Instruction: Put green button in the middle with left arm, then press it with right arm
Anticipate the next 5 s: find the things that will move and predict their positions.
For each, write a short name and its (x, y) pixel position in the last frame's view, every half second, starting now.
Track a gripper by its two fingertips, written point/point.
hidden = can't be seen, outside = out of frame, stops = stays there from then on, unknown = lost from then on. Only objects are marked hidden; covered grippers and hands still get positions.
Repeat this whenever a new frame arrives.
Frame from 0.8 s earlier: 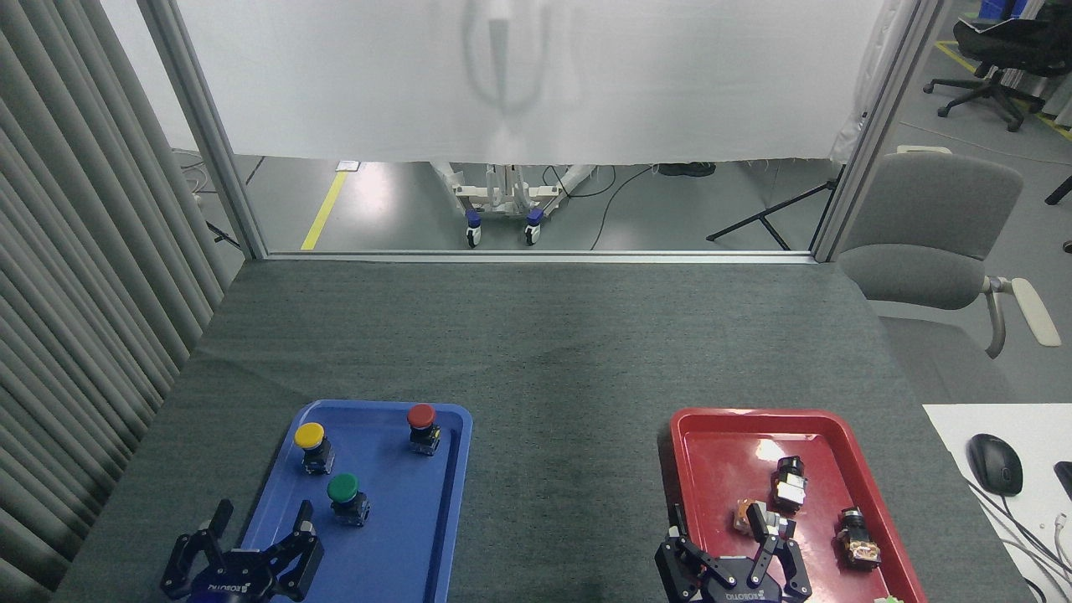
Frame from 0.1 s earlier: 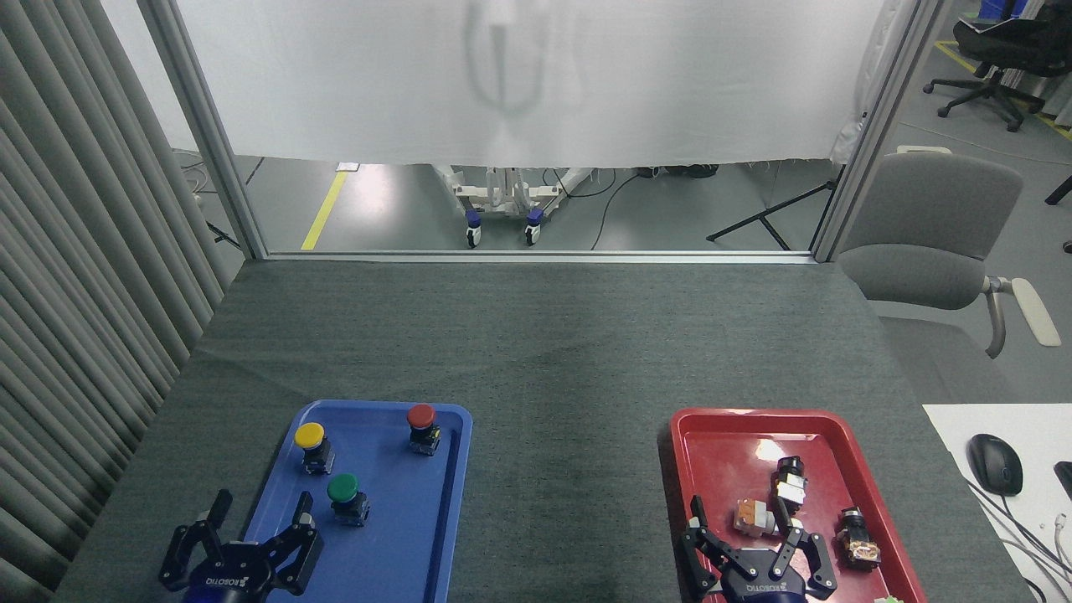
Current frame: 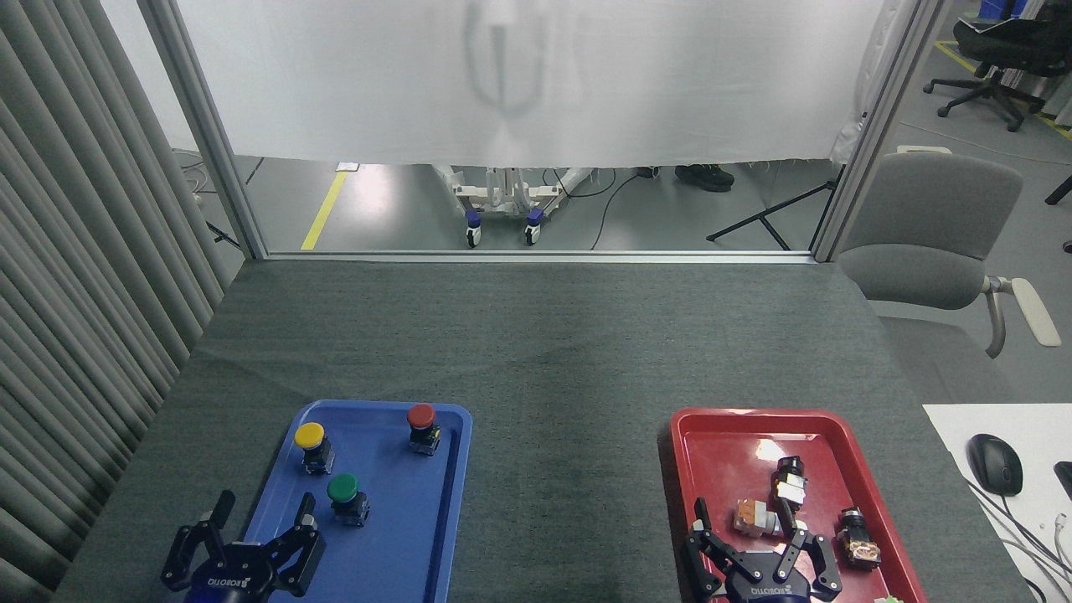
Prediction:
green push button: (348, 499) (348, 499) (348, 499) (348, 499) (348, 499) (349, 499) (356, 496) (478, 471) (568, 473) (585, 492) (586, 494)
robot's left gripper: (229, 486)/(304, 488) (235, 492)/(308, 494) (239, 496)/(310, 497) (264, 507)/(334, 510) (299, 497)/(365, 502) (316, 484)/(373, 490) (358, 479)/(358, 479) (496, 438)/(496, 438) (582, 451)/(584, 452) (565, 452)/(618, 490) (422, 429)/(486, 455)
robot's right gripper: (776, 498)/(701, 499) (789, 500)/(713, 502) (793, 498)/(716, 499) (779, 495)/(702, 495) (773, 496)/(696, 497) (769, 494)/(693, 498) (782, 506)/(706, 506) (791, 511)/(714, 508) (789, 507)/(712, 505) (788, 505)/(712, 503) (800, 501)/(725, 498)

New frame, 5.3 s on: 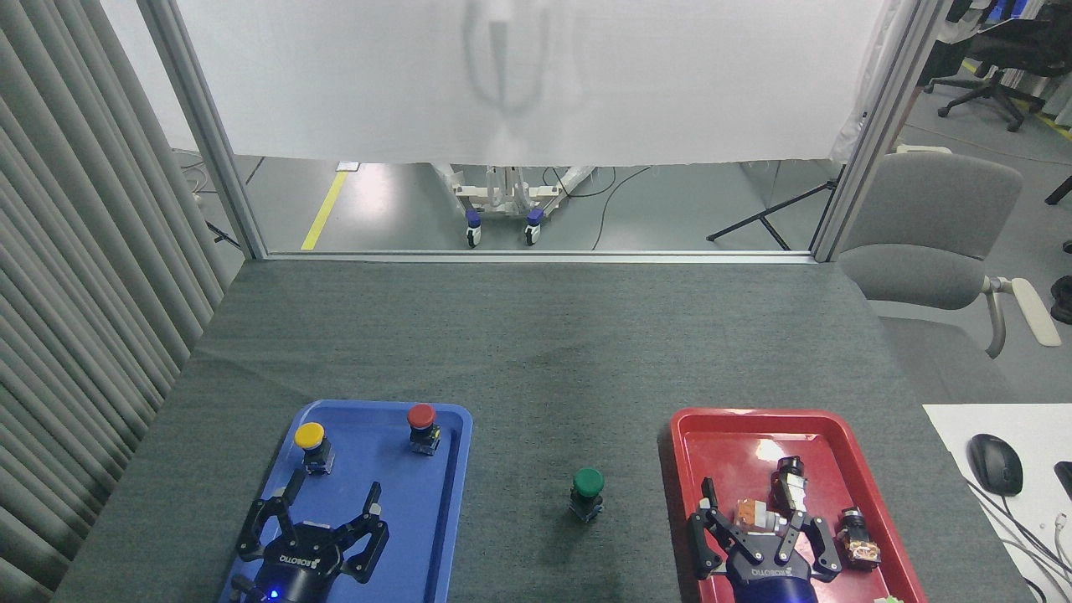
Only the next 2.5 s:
robot's left gripper: (300, 466)/(371, 477) (283, 461)/(353, 471) (276, 460)/(347, 469) (270, 451)/(340, 458) stops
robot's right gripper: (754, 471)/(722, 471) (654, 454)/(654, 454) (607, 453)/(607, 453) (592, 473)/(592, 473) (638, 442)/(575, 455) (753, 461)/(678, 467)

